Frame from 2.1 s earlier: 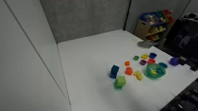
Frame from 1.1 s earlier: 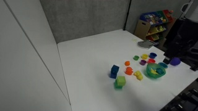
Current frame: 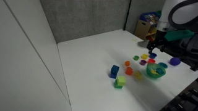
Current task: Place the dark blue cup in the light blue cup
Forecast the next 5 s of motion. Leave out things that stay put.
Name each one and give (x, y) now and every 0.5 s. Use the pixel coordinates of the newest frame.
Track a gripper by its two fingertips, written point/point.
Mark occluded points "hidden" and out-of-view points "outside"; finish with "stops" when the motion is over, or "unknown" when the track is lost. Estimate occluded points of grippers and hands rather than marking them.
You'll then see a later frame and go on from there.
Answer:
gripper: (162, 52)/(151, 54) (167, 48)/(156, 49) (165, 45)/(156, 45) (162, 46)/(153, 46) (163, 47)/(154, 47) (167, 50)/(157, 50) (167, 52)/(158, 51) (164, 54)/(155, 54) (160, 56)/(153, 55) (156, 55)/(155, 55) (160, 53)/(159, 53)

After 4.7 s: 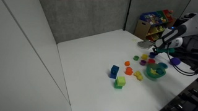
dark blue cup: (153, 55) (157, 54) (160, 55) (163, 60) (166, 62) (166, 64) (166, 64) (165, 64) (164, 64) stops
gripper: (157, 54)/(156, 54) (162, 52)/(161, 52) (165, 54)/(164, 54) (169, 59)/(168, 59) (172, 62)/(171, 62) (171, 63)/(170, 63) (172, 63)/(171, 63) (170, 63)/(169, 63) (172, 63)/(167, 62) (171, 59)/(161, 57) (164, 61)/(155, 58)

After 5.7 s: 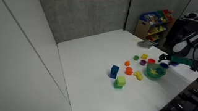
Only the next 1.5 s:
gripper: (168, 65)/(159, 62) (169, 62)/(159, 59) (165, 54)/(155, 52) (170, 46)/(159, 46)

